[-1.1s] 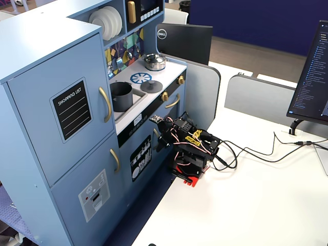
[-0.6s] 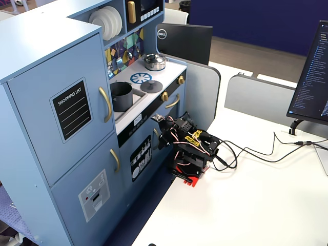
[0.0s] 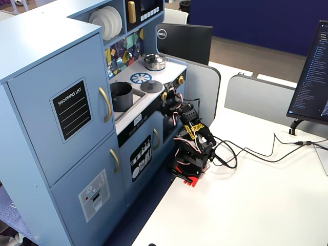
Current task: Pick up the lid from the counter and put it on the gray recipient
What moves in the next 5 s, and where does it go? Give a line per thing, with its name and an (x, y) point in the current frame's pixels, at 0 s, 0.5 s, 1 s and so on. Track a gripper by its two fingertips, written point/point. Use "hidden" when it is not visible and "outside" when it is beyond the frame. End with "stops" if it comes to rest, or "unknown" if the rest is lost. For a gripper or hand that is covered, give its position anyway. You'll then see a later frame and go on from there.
gray pot lid: (152, 86) (152, 87) (152, 87) (152, 87) (152, 87) (149, 86) (139, 84) (129, 81) (122, 82) (121, 86) (121, 87)
black robot gripper: (155, 109)/(157, 110) (153, 96)/(152, 98) (152, 86)/(148, 88) (151, 83)/(145, 86) (152, 83)/(145, 86) (149, 83)/(145, 86) (138, 80)/(135, 83) (128, 78)/(125, 80) (121, 78)/(118, 81) (120, 83)/(117, 86) (120, 83)/(116, 88)

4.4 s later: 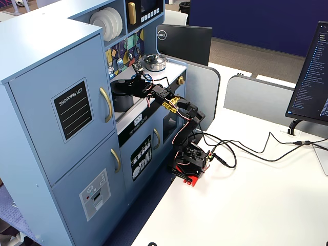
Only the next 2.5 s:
black robot gripper: (120, 83)/(117, 85) (120, 83)/(116, 88) (120, 83)/(115, 90) (140, 106)/(138, 112) (151, 140)/(151, 143) (156, 150)/(157, 152)

